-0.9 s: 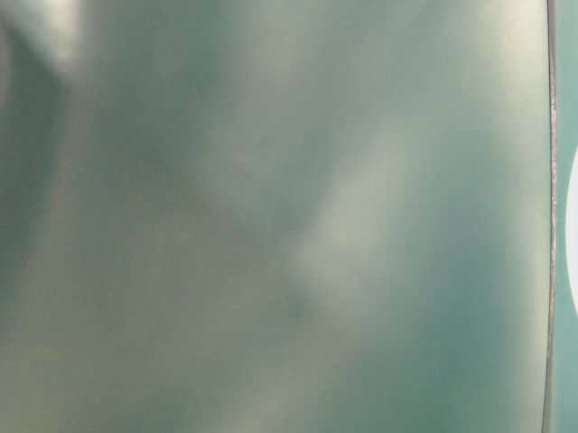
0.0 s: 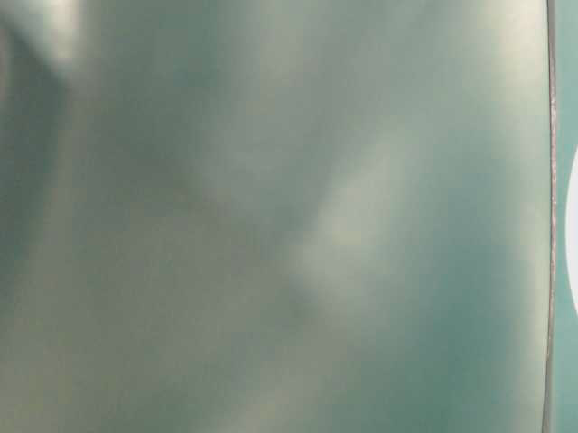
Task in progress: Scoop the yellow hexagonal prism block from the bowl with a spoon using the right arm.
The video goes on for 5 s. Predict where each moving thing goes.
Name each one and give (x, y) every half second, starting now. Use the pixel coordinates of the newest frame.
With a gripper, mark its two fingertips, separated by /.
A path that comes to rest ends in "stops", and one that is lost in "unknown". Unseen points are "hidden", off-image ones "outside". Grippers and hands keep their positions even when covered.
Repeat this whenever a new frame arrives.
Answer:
robot's right gripper: outside outside outside outside outside outside outside outside outside outside (457, 18)/(455, 34)

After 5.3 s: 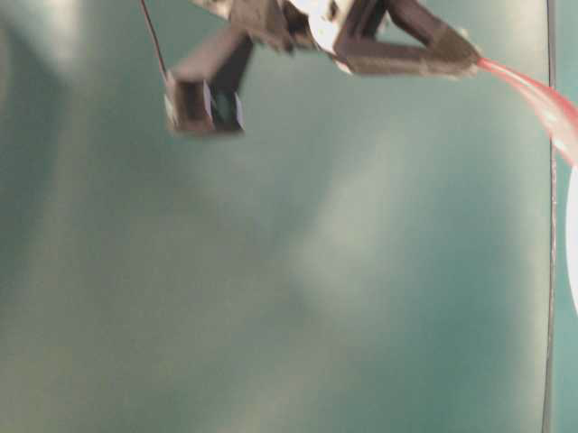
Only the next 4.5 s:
red plastic spoon: (527, 87) (558, 112) hidden hidden hidden (560, 225) (526, 219) (492, 213) (400, 168) (383, 168)
yellow hexagonal prism block: hidden hidden hidden hidden hidden hidden hidden (498, 277) (398, 217) (381, 218)
robot's right gripper: (472, 60)/(470, 73) (507, 102)/(501, 109) (563, 127)/(549, 135) outside (570, 223)/(552, 222) (559, 239)/(543, 236) (554, 232)/(537, 228) (472, 186)/(464, 184) (362, 115)/(366, 119) (352, 119)/(356, 123)

